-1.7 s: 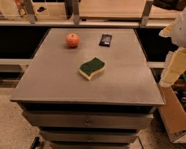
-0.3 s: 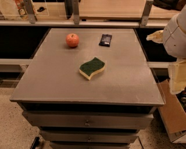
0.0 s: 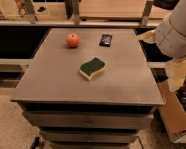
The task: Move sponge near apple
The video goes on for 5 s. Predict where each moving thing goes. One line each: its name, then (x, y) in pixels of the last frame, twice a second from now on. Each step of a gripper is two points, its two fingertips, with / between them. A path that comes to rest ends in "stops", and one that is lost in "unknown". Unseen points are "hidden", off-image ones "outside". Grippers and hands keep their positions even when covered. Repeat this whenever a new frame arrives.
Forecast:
robot gripper with yellow fingers: (137, 38)/(171, 91) (119, 35)/(163, 83) (107, 33)/(156, 79) (98, 33)/(148, 76) (93, 37)/(137, 75) (89, 43)/(127, 77) (84, 49)/(119, 78) (77, 54)/(113, 76) (75, 59)/(110, 76) (79, 65)/(106, 80) (83, 66)/(104, 78)

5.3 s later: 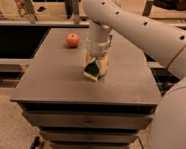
green and yellow sponge: (96, 69) (94, 66) (91, 62) (87, 57) (84, 52) (82, 47) (79, 44) (76, 44) (76, 44) (76, 43) (76, 42)
robot gripper with yellow fingers: (85, 66)/(101, 75) (84, 63)/(99, 73) (81, 58)/(96, 69) (77, 53)/(92, 64) (75, 48)/(89, 59) (73, 43)/(86, 54) (70, 40)/(83, 52) (67, 40)/(80, 51) stops

